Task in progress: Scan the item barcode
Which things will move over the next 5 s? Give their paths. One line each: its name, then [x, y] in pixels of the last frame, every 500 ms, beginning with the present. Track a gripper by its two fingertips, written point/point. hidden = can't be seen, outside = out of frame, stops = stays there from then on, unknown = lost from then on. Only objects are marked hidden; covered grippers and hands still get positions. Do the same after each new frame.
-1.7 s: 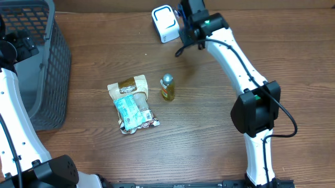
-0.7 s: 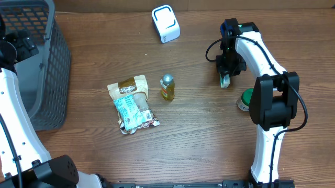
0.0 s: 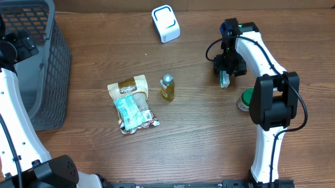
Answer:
small teal tissue pack: [225, 79] [225, 79] [225, 78] [225, 78] [220, 78] [210, 80] [210, 80] [210, 80] [216, 79] [221, 80] [226, 81]
robot's right gripper: [218, 76]/[234, 76] [217, 76]/[235, 76] [210, 74]/[233, 75] [209, 74]/[230, 75] [202, 72]/[221, 75] [194, 74]/[213, 77] [191, 75]/[204, 77] [181, 81]/[188, 80] [195, 82]/[203, 82] [205, 78]/[215, 80] [184, 71]/[201, 70]

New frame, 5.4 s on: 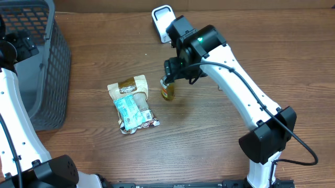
yellow liquid bottle with silver cap: [167, 88] [167, 88] [167, 88] [167, 88] [167, 88] [167, 88] [167, 88] [168, 88] [169, 87] [175, 84] [186, 81]
robot's right gripper: [170, 79]/[192, 74] [167, 77]/[194, 71] [168, 77]/[194, 71] [168, 77]/[194, 71] [167, 76]/[193, 70] [159, 80]/[185, 74] [157, 85]/[182, 79] [157, 84]/[176, 79] [164, 85]/[174, 82] [175, 79]/[184, 78] [185, 76]/[193, 76]

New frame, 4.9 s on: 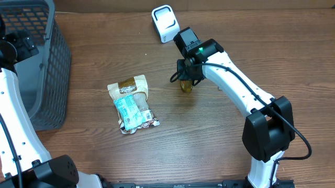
yellow liquid bottle with silver cap: [186, 80] [187, 81] [187, 81] [187, 81] [187, 81] [187, 81] [187, 81] [187, 81] [187, 81] [182, 85] [177, 90]
robot's right gripper: [184, 76]/[193, 75] [183, 77]/[196, 77] [176, 76]/[200, 74] [179, 76]/[198, 75] [181, 78]/[197, 77] [182, 78]/[196, 77] [183, 78]/[195, 77] [179, 77]/[198, 76] [184, 77]/[194, 77] stops

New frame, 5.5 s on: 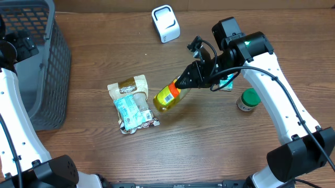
yellow liquid bottle with silver cap: [173, 94] [178, 99] [181, 100] stops
robot's right gripper: [178, 86]/[183, 86] [185, 93]/[188, 92] [193, 91]/[196, 91] stops

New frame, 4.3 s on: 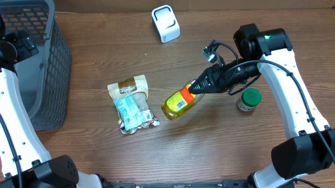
yellow liquid bottle with silver cap: [183, 99] [183, 99] [183, 97] [185, 91] [187, 85] [190, 83] [188, 87] stops
robot's right gripper: [192, 91]/[195, 91] [192, 91]/[195, 91] [192, 89]/[194, 89] [190, 82]/[192, 81] [191, 75]/[195, 75] [197, 75]/[202, 75] [188, 81]/[195, 80] [190, 80]/[197, 80] [190, 86]/[196, 86] [189, 85]/[195, 85] [189, 83]/[196, 83]

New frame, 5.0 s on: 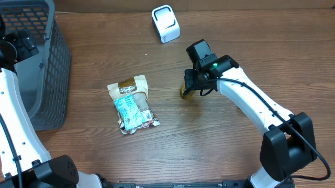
robot's right gripper: [189, 83]/[196, 83] [186, 86]/[192, 85] [177, 90]/[197, 84] [173, 88]/[198, 83] [182, 87]/[196, 85] [185, 86]/[196, 84] [178, 86]/[203, 84] [183, 86]/[198, 85] [178, 87]/[203, 84] [181, 87]/[201, 84] [183, 86]/[198, 85]

